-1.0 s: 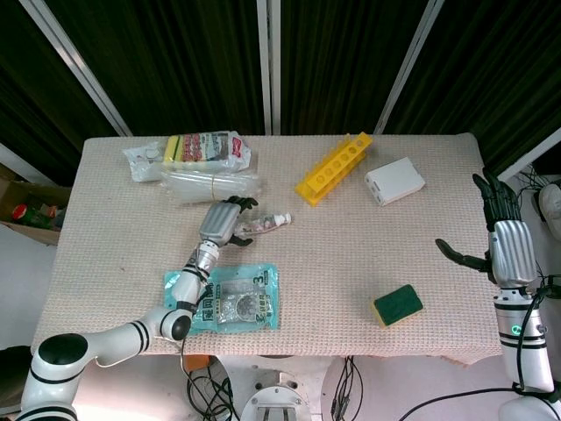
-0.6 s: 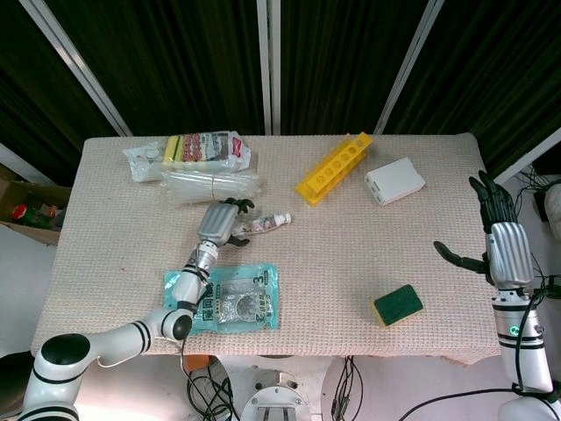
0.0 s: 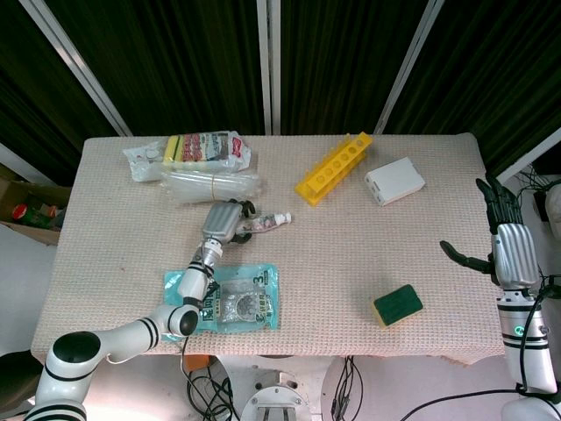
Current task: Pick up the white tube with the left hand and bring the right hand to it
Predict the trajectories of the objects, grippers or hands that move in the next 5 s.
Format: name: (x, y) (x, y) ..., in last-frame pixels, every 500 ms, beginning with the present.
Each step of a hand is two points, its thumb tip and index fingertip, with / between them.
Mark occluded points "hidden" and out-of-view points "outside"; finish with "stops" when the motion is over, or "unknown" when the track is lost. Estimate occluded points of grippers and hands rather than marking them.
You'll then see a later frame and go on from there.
white tube with printed label: (259, 225) (258, 224) (269, 224) (285, 228) (297, 241) (298, 239) (295, 239) (288, 236) (282, 238) (273, 239) (255, 245)
left robot hand: (251, 236)/(254, 212) (251, 235)/(251, 218) (261, 233)/(259, 220) (281, 240)/(276, 225) (291, 253)/(287, 238) (291, 251)/(287, 237) (289, 250)/(285, 237) (287, 248)/(278, 240) (287, 248)/(275, 241) (280, 247)/(268, 239) (263, 248)/(258, 234)
right robot hand: (441, 242)/(477, 179) (440, 243)/(475, 182) (439, 244)/(473, 181) (408, 234)/(431, 169) (368, 219)/(371, 160) (323, 229)/(321, 172) (296, 235)/(295, 180) (284, 235)/(285, 179) (274, 234)/(276, 180) (296, 228)/(300, 168) (364, 217)/(372, 152)

